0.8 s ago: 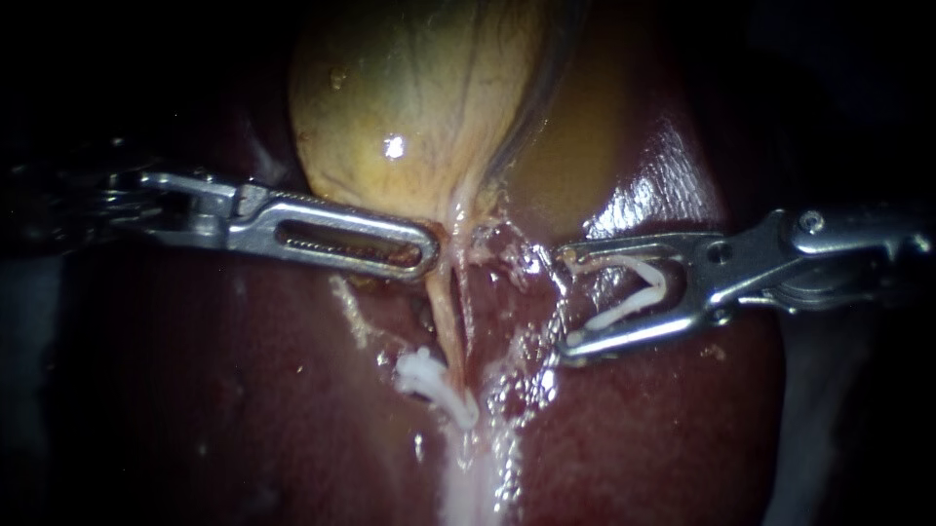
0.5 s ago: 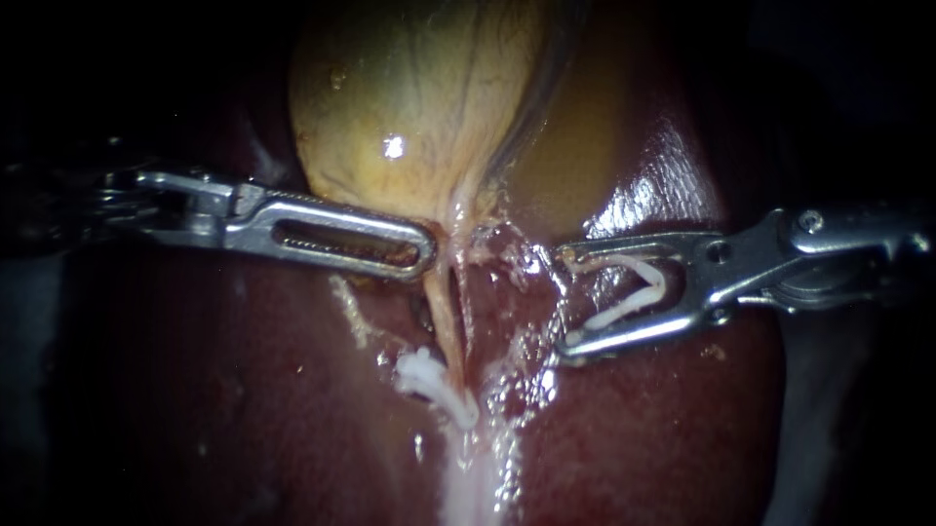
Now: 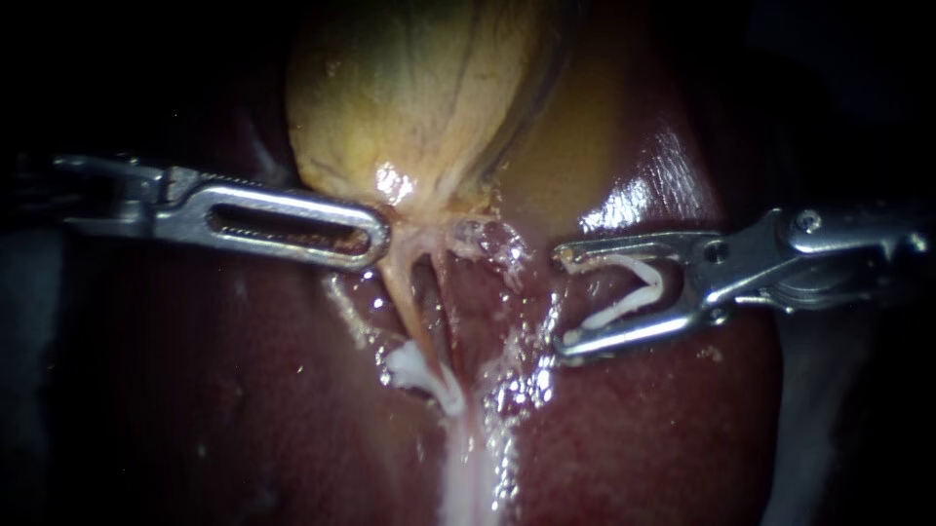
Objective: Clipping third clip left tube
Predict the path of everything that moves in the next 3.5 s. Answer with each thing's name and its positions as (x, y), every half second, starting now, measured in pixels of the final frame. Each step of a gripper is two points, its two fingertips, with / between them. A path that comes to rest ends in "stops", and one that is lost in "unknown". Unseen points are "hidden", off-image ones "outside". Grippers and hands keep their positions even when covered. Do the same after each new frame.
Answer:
white surgical clip: (616, 292) (572, 301) (509, 307) (446, 314) (383, 320) (386, 306) (388, 301) (389, 298)
right gripper: (556, 253)/(560, 351) (516, 264)/(506, 361) (456, 273)/(444, 365) (396, 281)/(381, 370) (336, 289)/(319, 374) (331, 286)/(321, 340) (331, 291)/(322, 311) (332, 286)/(323, 305)

